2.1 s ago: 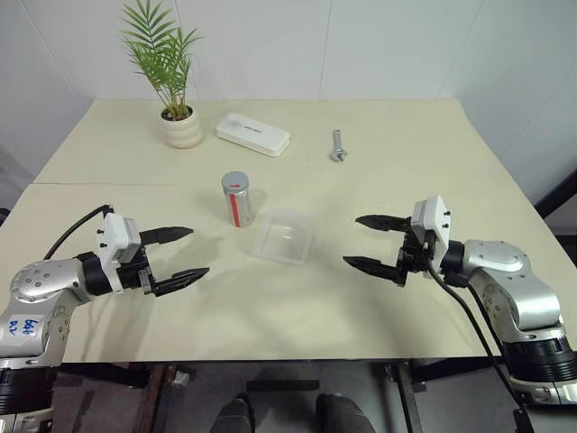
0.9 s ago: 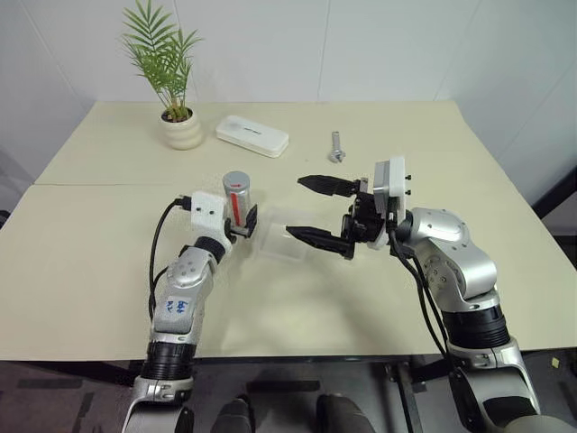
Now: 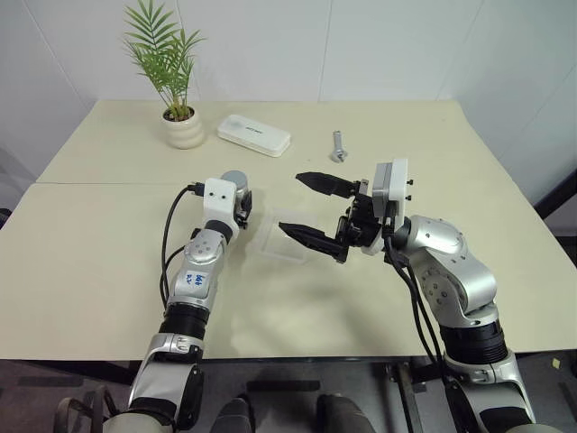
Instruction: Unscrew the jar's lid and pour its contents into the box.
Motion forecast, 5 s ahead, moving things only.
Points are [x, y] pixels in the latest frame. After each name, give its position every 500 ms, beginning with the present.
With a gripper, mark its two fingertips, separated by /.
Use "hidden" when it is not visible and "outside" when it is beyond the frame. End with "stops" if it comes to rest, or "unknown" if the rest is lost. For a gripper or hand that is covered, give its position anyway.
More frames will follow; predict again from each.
silver jar with red stripe: [238, 200] [228, 189] [252, 211] [255, 215] [256, 221] [257, 246] [251, 246] [250, 243] [249, 242] stops
gray lid with red arrow: [234, 180] [223, 168] [245, 186] [250, 190] [250, 197] [252, 222] [247, 221] [245, 218] [244, 216] [241, 219] [239, 220]
left gripper: [223, 188]/[251, 190] [214, 175]/[242, 183] [243, 192]/[264, 217] [247, 197]/[269, 221] [251, 203]/[270, 228] [267, 227]/[276, 255] [259, 224]/[272, 252] [258, 222]/[269, 249] [256, 220]/[269, 247] [253, 222]/[266, 248] [252, 222]/[265, 249]
right gripper: [295, 177]/[278, 224] [285, 168]/[266, 213] [241, 156]/[219, 200] [244, 166]/[221, 204] [243, 180]/[233, 211] [239, 201]/[243, 242] [241, 184]/[243, 236] [221, 187]/[216, 239] [232, 184]/[226, 234] [289, 177]/[281, 216] [239, 178]/[234, 227]

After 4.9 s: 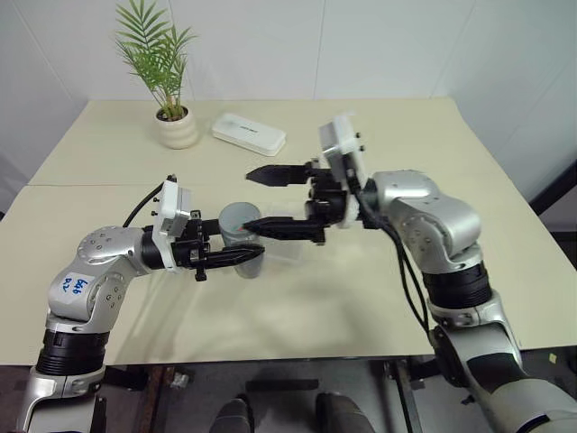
right gripper: [245, 177]/[242, 226] [215, 184]/[206, 234] [222, 192]/[214, 239] [270, 174]/[259, 211] [275, 172]/[264, 209] [240, 186]/[232, 228] [237, 188]/[228, 231] [253, 178]/[243, 217] [246, 181]/[237, 220] [218, 194]/[208, 237] [230, 193]/[222, 235]

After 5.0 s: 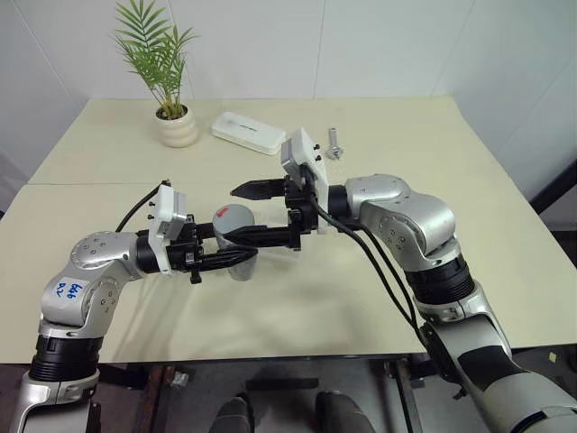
silver jar with red stripe: [238, 246] [237, 247] [237, 247] [233, 245] [225, 245] [229, 235] [217, 198] [235, 184] [263, 170] [267, 170] [248, 169]
gray lid with red arrow: [234, 221] [233, 222] [233, 221] [226, 166] [375, 192] [413, 233] hidden hidden [424, 236] stops
left gripper: [245, 225]/[258, 251] [245, 226]/[258, 252] [244, 226]/[257, 252] [241, 226]/[254, 251] [234, 226]/[247, 249] [235, 216]/[251, 238] [220, 180]/[238, 199] [236, 175]/[254, 189] [268, 171]/[282, 166] [272, 173]/[286, 168] [253, 170]/[259, 157]
right gripper: [230, 193]/[222, 235] [232, 198]/[228, 241] [223, 195]/[216, 237] [217, 147]/[215, 173] [373, 181]/[358, 193] [419, 213]/[389, 226] [340, 205]/[327, 242] [342, 212]/[325, 246] [346, 218]/[327, 248] [344, 219]/[325, 248] [343, 224]/[325, 253]

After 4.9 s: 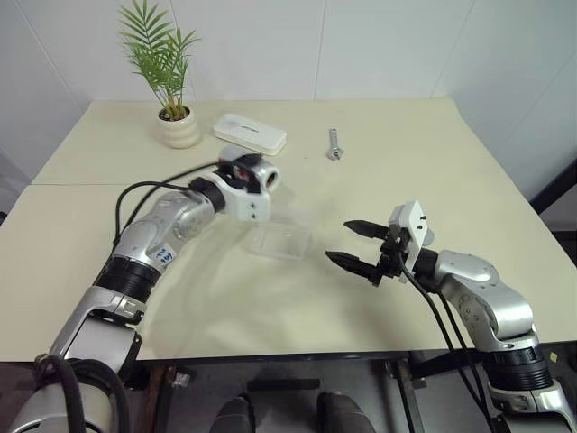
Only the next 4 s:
silver jar with red stripe: [250, 169] [239, 172] [228, 175] [231, 147] [227, 153] [224, 160] [178, 181] [142, 205] [123, 218]
left gripper: [255, 170]/[261, 156] [243, 173]/[248, 159] [231, 177]/[235, 162] [238, 151]/[248, 137] [234, 156]/[243, 141] [231, 161]/[239, 144] [175, 174]/[191, 171] [140, 201]/[165, 203] [114, 219]/[142, 224]
right gripper: [343, 224]/[325, 253] [345, 223]/[327, 253] [347, 222]/[330, 253] [346, 221]/[329, 252] [344, 221]/[326, 250] [342, 220]/[324, 249] [337, 221]/[320, 251] [332, 220]/[317, 253] [328, 220]/[315, 253]

